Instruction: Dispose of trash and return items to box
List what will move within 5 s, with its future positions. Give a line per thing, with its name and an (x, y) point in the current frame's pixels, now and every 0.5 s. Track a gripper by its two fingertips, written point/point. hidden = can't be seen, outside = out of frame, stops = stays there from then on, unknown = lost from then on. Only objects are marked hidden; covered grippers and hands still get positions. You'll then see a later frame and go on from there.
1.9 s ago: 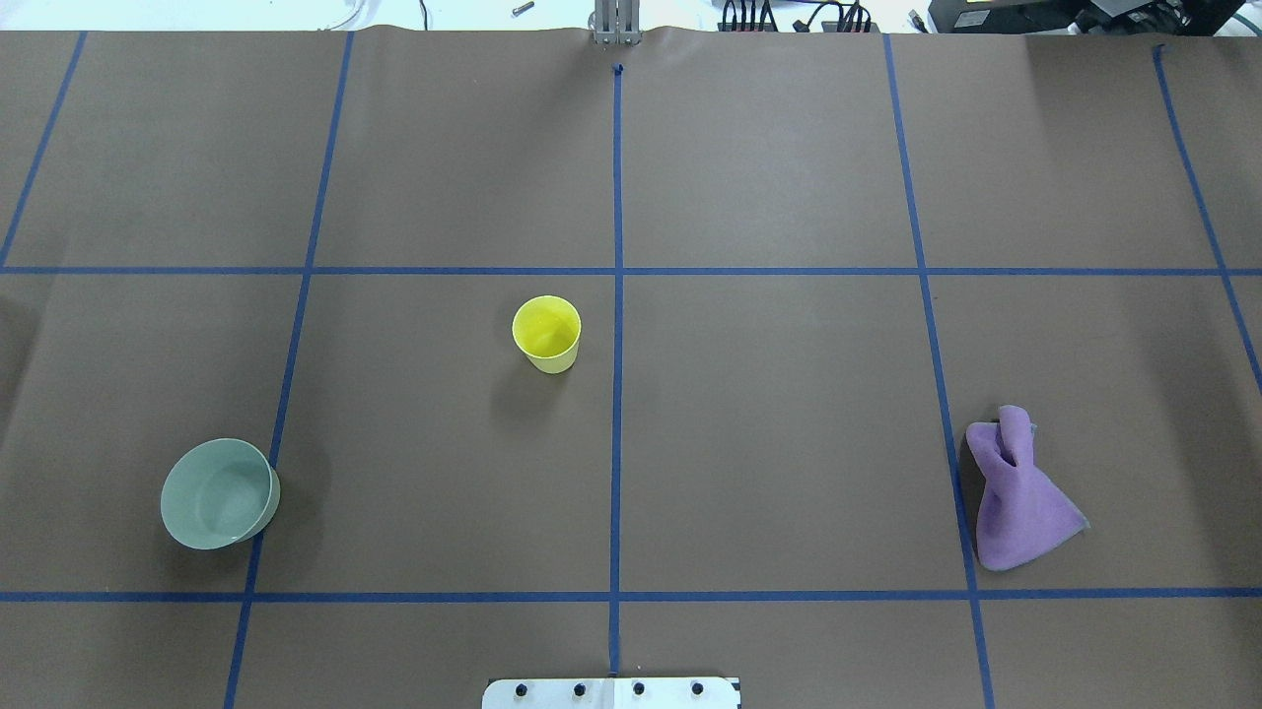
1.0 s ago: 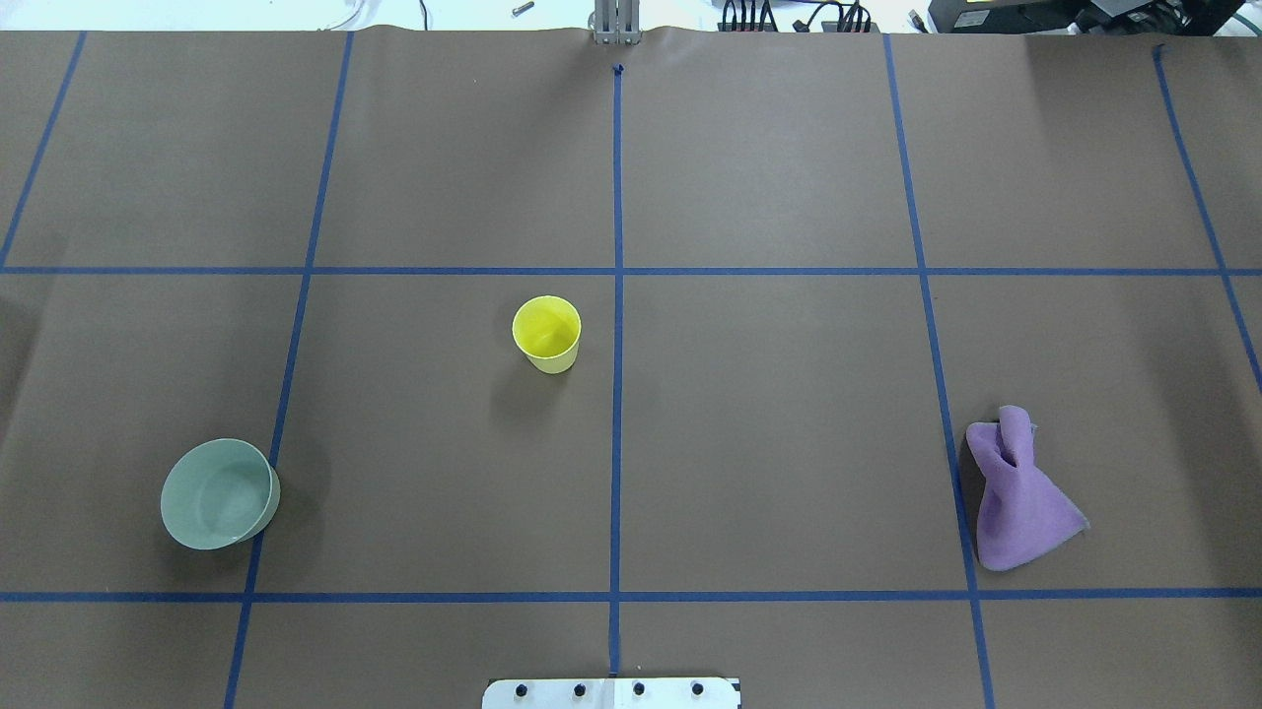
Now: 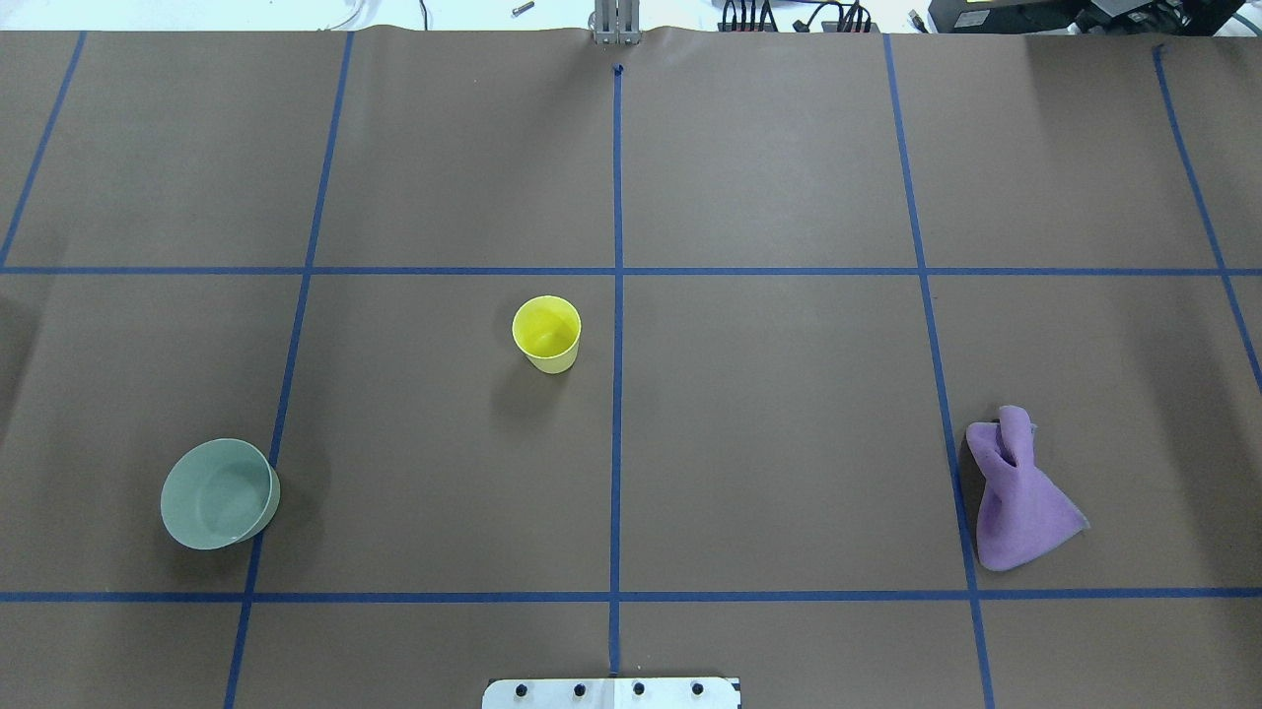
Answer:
pale green bowl: (219, 494) (219, 494) (219, 494) (219, 494) (219, 494) (236, 468) (130, 395) hidden hidden hidden hidden
robot's left gripper: outside outside (33, 426)/(119, 425) (125, 462)/(202, 461) (163, 465)/(211, 463) (190, 473)/(192, 473) (78, 398)/(79, 398) outside outside outside outside
robot's right gripper: outside outside outside outside outside outside outside (1128, 342)/(1209, 350) (1051, 400)/(1133, 414) (1016, 440)/(1099, 450) (1015, 451)/(1098, 461)

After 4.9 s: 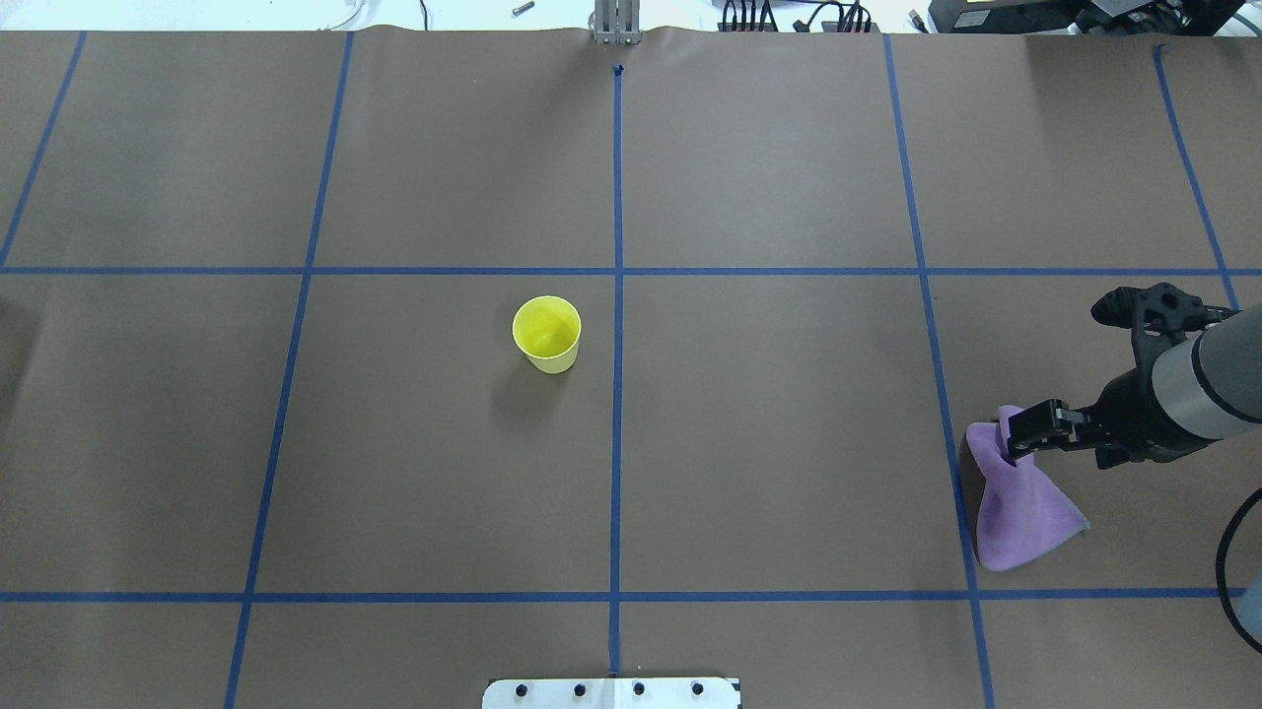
robot's left gripper: outside outside outside outside outside (47, 247)/(116, 236) (214, 262)/(283, 242) (303, 272)/(376, 250) (407, 322)/(481, 301) (457, 343)/(531, 326) (469, 357)/(538, 342)
robot's right gripper: (1015, 450)/(1098, 459) (993, 463)/(1075, 472) (964, 474)/(1042, 482) (1007, 484)/(1027, 486) (1185, 448)/(1189, 448) outside outside outside outside outside outside

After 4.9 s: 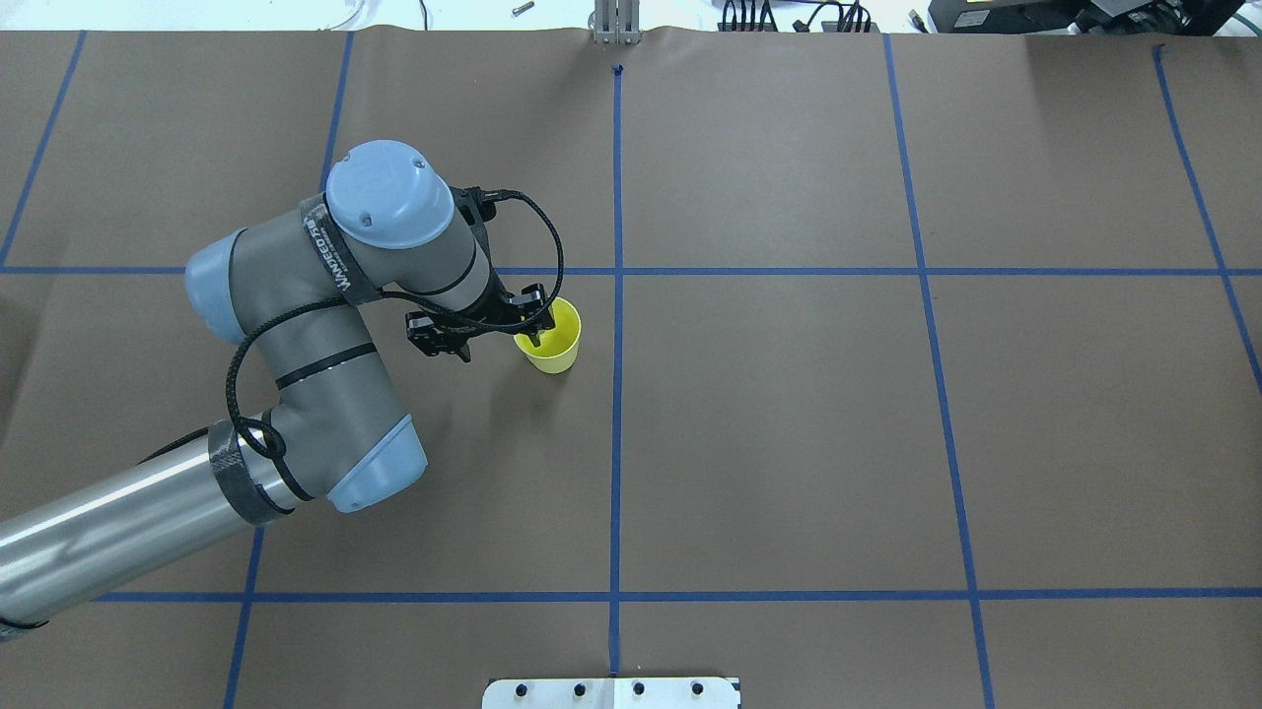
yellow cup: (546, 333) (544, 354) (489, 306) (314, 271) hidden hidden hidden hidden hidden hidden hidden
robot's left gripper: (467, 354)/(536, 339) (501, 367)/(528, 362) (493, 326)/(498, 326) (286, 275)/(289, 274) outside outside outside outside stops

